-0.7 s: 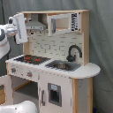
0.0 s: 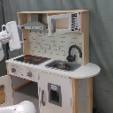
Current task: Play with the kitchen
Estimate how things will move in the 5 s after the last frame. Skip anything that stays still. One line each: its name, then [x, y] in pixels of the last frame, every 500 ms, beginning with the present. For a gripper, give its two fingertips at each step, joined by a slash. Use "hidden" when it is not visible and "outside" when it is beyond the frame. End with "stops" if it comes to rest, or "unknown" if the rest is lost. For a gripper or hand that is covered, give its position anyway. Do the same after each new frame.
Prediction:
gripper: [24, 28]/[26, 38] [15, 29]/[19, 39] [6, 31]/[10, 40] [1, 39]/[7, 46] outside/[6, 52] outside/[6, 57] outside/[6, 63] outside/[7, 67] [4, 65]/[11, 68] [6, 68]/[13, 69] [5, 68]/[13, 69]

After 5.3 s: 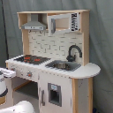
gripper: [8, 68]/[15, 70] [9, 68]/[16, 70] [13, 69]/[13, 69] [14, 69]/[14, 69] [14, 69]/[14, 69] [14, 69]/[14, 69] [14, 69]/[14, 69] [14, 69]/[14, 69] [14, 69]/[14, 69] [14, 69]/[14, 69] [12, 65]/[15, 74]

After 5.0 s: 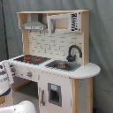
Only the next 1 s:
gripper: [12, 65]/[15, 74] [10, 65]/[13, 74] [7, 66]/[10, 75]

